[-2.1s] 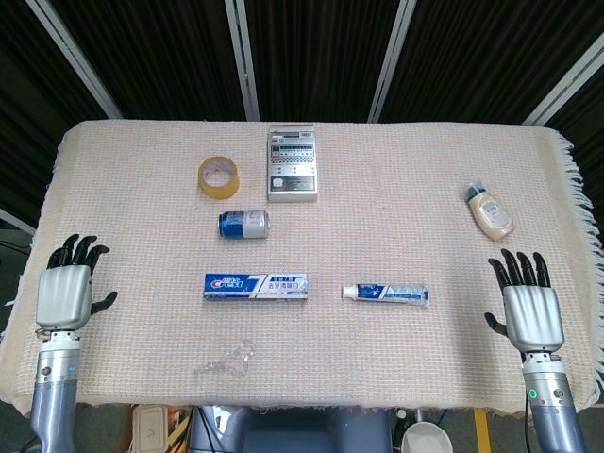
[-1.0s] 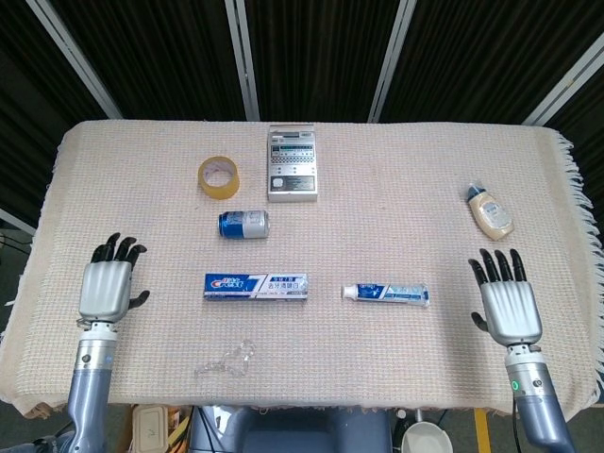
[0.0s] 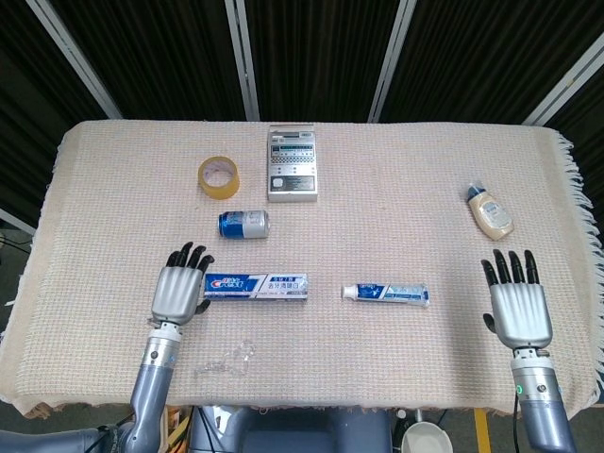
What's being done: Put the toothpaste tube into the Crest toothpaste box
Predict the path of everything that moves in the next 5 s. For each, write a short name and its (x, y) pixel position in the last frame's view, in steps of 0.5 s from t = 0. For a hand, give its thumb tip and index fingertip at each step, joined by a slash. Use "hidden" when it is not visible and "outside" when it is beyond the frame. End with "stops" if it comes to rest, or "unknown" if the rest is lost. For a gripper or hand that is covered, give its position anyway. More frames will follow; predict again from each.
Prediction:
Crest toothpaste box: (256, 287) (256, 287) (256, 287) (257, 282) (259, 281) (265, 273) (273, 273) (255, 251) (227, 223) (245, 235) (247, 239)
left robot hand: (209, 301)/(212, 259) (225, 303)/(233, 259) (234, 305)/(241, 264) (241, 299)/(248, 267) (244, 296)/(250, 267) (252, 286)/(255, 262) (256, 287)/(262, 260) (233, 270)/(238, 239) (205, 244)/(208, 212) (228, 255)/(232, 224) (229, 258)/(233, 227)
right robot hand: (485, 315)/(483, 260) (496, 314)/(493, 260) (505, 315)/(503, 260) (510, 316)/(509, 261) (515, 318)/(514, 262) (516, 316)/(515, 261) (512, 317)/(510, 261) (483, 319)/(479, 265) (451, 323)/(444, 271) (421, 314)/(413, 264) (412, 311)/(407, 267)

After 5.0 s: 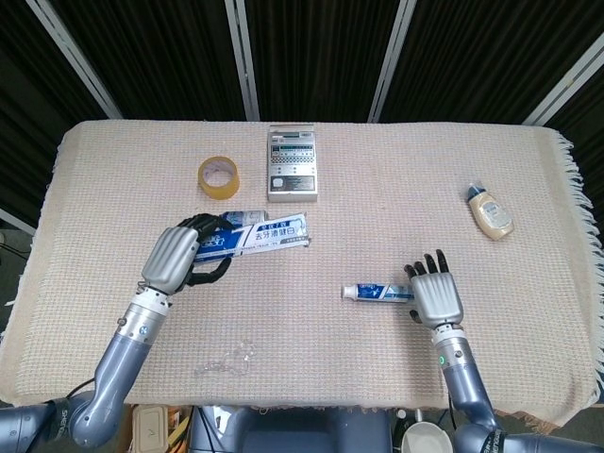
Crest toothpaste box: (247, 239) (245, 242) (243, 241) (244, 226) (242, 193) (252, 205) (258, 225) (260, 238) (260, 243) stops
toothpaste tube: (385, 293) (385, 293) (385, 293) (385, 293) (388, 292) (390, 286) (394, 274) (389, 255) (375, 236) (362, 233) (363, 239)
left robot hand: (229, 258)/(233, 227) (227, 261)/(231, 231) (226, 260)/(230, 230) (227, 243)/(231, 215) (226, 212)/(229, 183) (235, 224)/(240, 194) (241, 243)/(249, 213) (244, 255)/(252, 224) (246, 259)/(253, 229) stops
right robot hand: (412, 311)/(407, 267) (412, 310)/(409, 272) (409, 309)/(406, 273) (407, 307)/(403, 275) (410, 304)/(408, 276) (411, 298)/(408, 269) (414, 287)/(409, 257) (409, 272)/(402, 241) (397, 256)/(388, 226) (382, 253)/(373, 225) (382, 259)/(372, 231)

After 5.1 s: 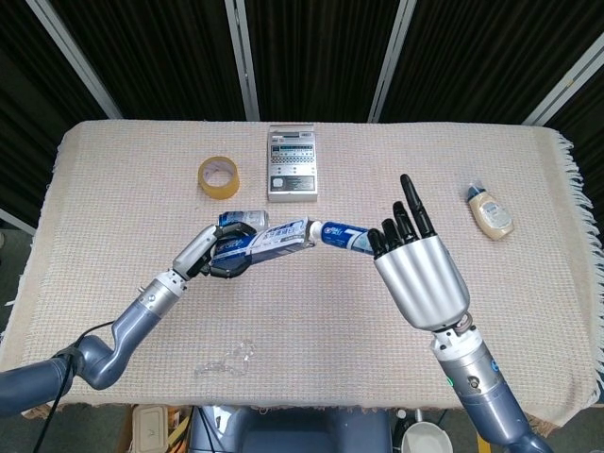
Crest toothpaste box: (262, 245) (276, 250) (294, 256) (302, 261) (301, 258) (298, 255) (289, 251) (274, 242) (260, 240) (267, 251) (278, 263)
toothpaste tube: (363, 241) (347, 247) (334, 257) (322, 263) (328, 260) (324, 257) (314, 251) (294, 239) (266, 237) hidden hidden
left robot hand: (248, 260)/(256, 232) (265, 264)/(273, 235) (284, 269)/(292, 242) (294, 273)/(303, 245) (293, 271)/(301, 243) (289, 269)/(297, 240) (282, 266)/(289, 233) (266, 260)/(274, 221) (247, 261)/(256, 220) (254, 267)/(261, 234) (265, 273)/(272, 250)
right robot hand: (382, 260)/(372, 232) (369, 266)/(357, 242) (362, 272)/(350, 247) (357, 278)/(346, 252) (364, 273)/(354, 247) (359, 271)/(349, 241) (379, 262)/(369, 221) (429, 253)/(418, 199) (464, 250)/(457, 206) (476, 251)/(471, 212) (483, 255)/(479, 219)

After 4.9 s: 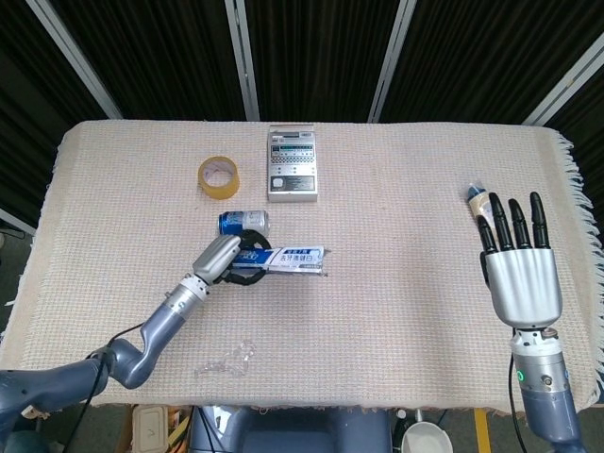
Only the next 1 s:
Crest toothpaste box: (277, 260) (283, 273) (274, 276)
left robot hand: (264, 271)/(270, 248) (270, 280)/(278, 260) (247, 283)/(265, 244)
right robot hand: (483, 253)/(479, 217) (483, 261)/(479, 226) (482, 270)/(477, 235)

